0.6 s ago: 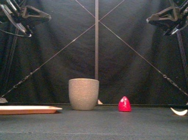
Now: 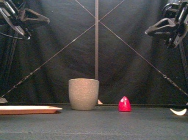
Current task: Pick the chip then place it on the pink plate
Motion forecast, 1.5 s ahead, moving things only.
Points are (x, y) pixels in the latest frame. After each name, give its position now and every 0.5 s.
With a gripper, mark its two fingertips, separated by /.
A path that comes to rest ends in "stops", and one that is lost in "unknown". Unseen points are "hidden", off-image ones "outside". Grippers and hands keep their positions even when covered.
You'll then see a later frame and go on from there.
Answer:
robot's left gripper: (51, 22)/(51, 22) (50, 25)/(50, 25) (50, 28)/(50, 28) (51, 31)/(51, 31)
robot's right gripper: (153, 32)/(152, 33) (171, 66)/(171, 67) (171, 73)/(187, 90) (171, 83)/outside

